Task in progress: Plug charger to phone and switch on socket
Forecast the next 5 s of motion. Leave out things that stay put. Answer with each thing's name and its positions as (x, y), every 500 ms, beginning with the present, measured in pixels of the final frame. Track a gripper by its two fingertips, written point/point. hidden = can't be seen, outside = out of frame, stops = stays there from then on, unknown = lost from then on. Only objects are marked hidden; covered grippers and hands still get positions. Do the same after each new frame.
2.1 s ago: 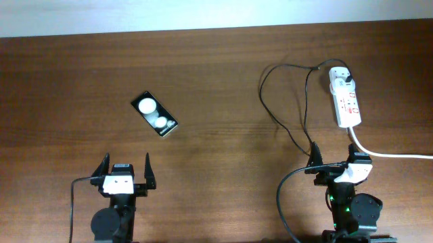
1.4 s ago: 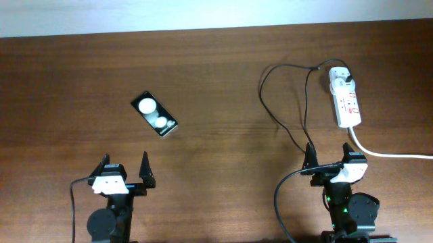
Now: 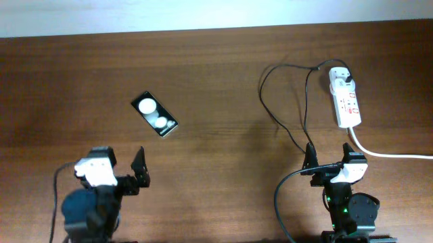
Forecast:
black Galaxy phone: (154, 114) (154, 114) (154, 114) (154, 114) (154, 114) (154, 114) (154, 115) (157, 115) (163, 113) (164, 111) (158, 106)
robot's left gripper: (103, 153)/(141, 150) (106, 136)/(142, 129) (121, 137)/(154, 120) (135, 118)/(160, 97) (140, 119)/(163, 101) (140, 117)/(163, 100) (141, 122)/(165, 106) (146, 122)/(164, 110) (155, 115)/(179, 109) (156, 114)/(176, 109) (156, 111)/(177, 107)

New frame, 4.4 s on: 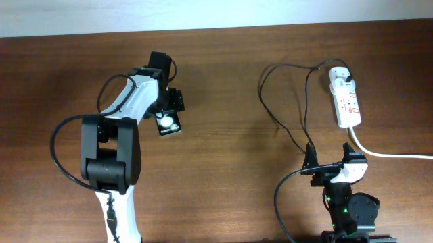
black Galaxy phone: (166, 112) (159, 107) (153, 102) (148, 112) (141, 123) (142, 117) (154, 115) (170, 112) (171, 105) stops
robot's left gripper: (155, 114)/(178, 109) (156, 116)/(177, 111) (139, 98)/(164, 92) (134, 118)/(161, 110) (129, 132)/(153, 114) (127, 129)/(149, 108) (145, 125)/(168, 108) (160, 119)/(180, 100) (163, 113)/(182, 94) stops
robot's right gripper: (311, 145)/(345, 145) (311, 145)/(345, 145) (311, 145)/(345, 145) (311, 145)/(345, 145) (311, 145)/(345, 145) (311, 145)/(345, 145) (309, 145)/(342, 145) (284, 167)/(287, 157) (272, 144)/(273, 144) (231, 151)/(238, 154) (186, 140)/(205, 131)

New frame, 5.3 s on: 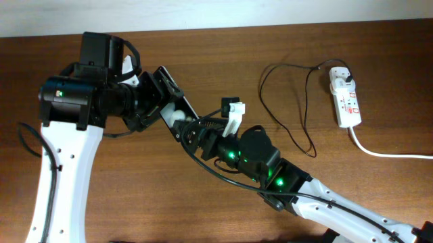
black Galaxy phone: (171, 103) (171, 105) (170, 105) (169, 105) (179, 110) (184, 131) (179, 136) (174, 142) (170, 148) (170, 149) (177, 136)
robot's left gripper: (162, 113)/(181, 93) (162, 114)/(181, 94) (162, 113)/(181, 94) (161, 114)/(180, 94) (104, 143)/(137, 117) (130, 184)/(148, 161) (158, 157)/(157, 137) (168, 149)/(167, 139) (169, 146)/(167, 139) (168, 145)/(168, 144) (178, 131)/(178, 130)
robot's right gripper: (176, 122)/(196, 118) (174, 111)/(187, 108) (174, 106)/(181, 105) (175, 108)/(176, 108) (186, 111)/(186, 111) (192, 129)/(192, 130) (184, 147)/(184, 147) (179, 150)/(179, 150) (173, 149)/(173, 150) (178, 148)/(180, 153) (229, 122)/(239, 128)

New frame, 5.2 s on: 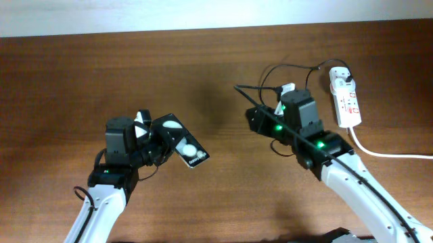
black Galaxy phone: (181, 140) (183, 141) (183, 141) (183, 141) (183, 141) (183, 142) (186, 138) (194, 128) stops
black charger cable: (300, 101) (300, 101) (300, 101) (300, 111) (301, 121) (302, 121) (306, 121) (316, 132) (306, 155) (290, 157) (289, 155)
robot's left gripper: (183, 133)/(183, 132) (187, 133)/(187, 133) (187, 133)/(187, 133) (187, 133)/(187, 133) (187, 133)/(187, 133) (187, 134)/(187, 133) (187, 134)/(188, 133) (202, 117)/(202, 117) stops
robot's right gripper: (248, 111)/(261, 116) (282, 52)/(298, 60) (281, 58)/(292, 70) (270, 67)/(271, 68) (239, 129)/(258, 128) (258, 98)/(267, 99) (261, 97)/(262, 97) (293, 109)/(293, 109) (253, 182)/(253, 181) (212, 184)/(212, 184) (212, 173)/(212, 173)

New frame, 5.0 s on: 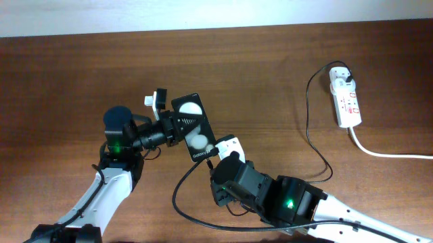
black Galaxy phone: (195, 128) (196, 128) (195, 128) (194, 127) (194, 126) (191, 124) (197, 134) (195, 126) (192, 126) (207, 130) (224, 127)
black charger cable: (289, 155) (289, 156) (288, 156) (288, 155) (286, 155) (286, 153) (281, 159) (283, 155) (282, 155) (285, 154) (287, 153)
robot's left gripper: (202, 119)/(202, 119) (202, 119)/(202, 119) (203, 120)/(203, 120) (202, 119)/(202, 119) (201, 118)/(201, 118) (199, 116)/(199, 115) (206, 127)/(206, 127) (203, 117)/(203, 117) (201, 119)/(201, 119) (210, 124)/(210, 124) (234, 118)/(234, 118)
robot's right gripper: (212, 173)/(212, 173) (212, 176)/(212, 176) (210, 174)/(211, 174) (210, 172)/(210, 172) (209, 168)/(210, 168) (206, 165)/(207, 164) (202, 154)/(212, 150) (204, 175)/(215, 171) (197, 172)/(204, 169) (233, 185)/(265, 172) (253, 187)/(287, 172)

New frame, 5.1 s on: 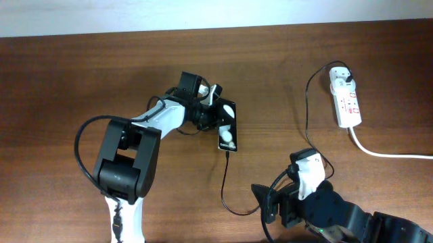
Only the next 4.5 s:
black Galaxy phone: (227, 126) (219, 130) (220, 129) (227, 129) stops
robot's left gripper: (233, 121)/(234, 121) (223, 124)/(243, 116) (218, 125)/(243, 123) (204, 121)/(229, 119) (133, 113)/(170, 110) (88, 160)/(135, 163) (85, 240)/(131, 238) outside outside (53, 219)/(101, 209)
robot's right gripper: (253, 186)/(287, 172) (253, 186)/(288, 172) (254, 186)/(288, 172) (254, 186)/(288, 172) (243, 178)/(273, 172) (239, 180)/(276, 175) (240, 181)/(276, 175) (238, 181)/(275, 176) (288, 150)/(296, 153) (327, 145)/(328, 146)

